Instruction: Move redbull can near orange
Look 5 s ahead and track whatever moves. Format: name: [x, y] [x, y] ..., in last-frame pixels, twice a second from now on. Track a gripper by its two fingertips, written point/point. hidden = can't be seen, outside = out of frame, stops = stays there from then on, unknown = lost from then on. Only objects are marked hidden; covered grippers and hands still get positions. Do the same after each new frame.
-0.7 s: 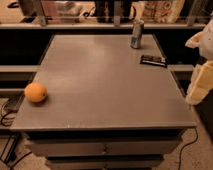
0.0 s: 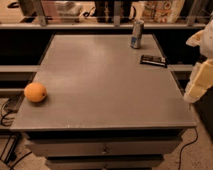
robot gripper with yellow fingers: [188, 99]/[187, 43] [171, 86]/[181, 39] [154, 74]/[175, 36] [148, 64]/[169, 32] [145, 61]/[168, 33] [140, 56]/[164, 35] [135, 49]/[157, 32] [130, 43]/[149, 29] [127, 40]/[143, 27] [128, 36]/[138, 27] [128, 32]/[135, 26]

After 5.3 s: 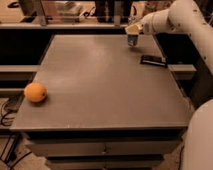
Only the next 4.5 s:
blue and silver Red Bull can: [133, 31] [121, 33] [115, 35] [109, 39] [96, 48] [83, 59] [69, 67] [61, 73] [55, 77] [57, 80]
robot gripper with yellow fingers: [126, 31]/[133, 25] [114, 33]/[120, 25] [108, 36]/[114, 27] [103, 40]/[109, 31] [91, 50]/[95, 40] [78, 62]/[81, 50] [64, 71]/[67, 57] [55, 78]/[59, 63] [50, 82]/[53, 67] [52, 94]/[53, 62]

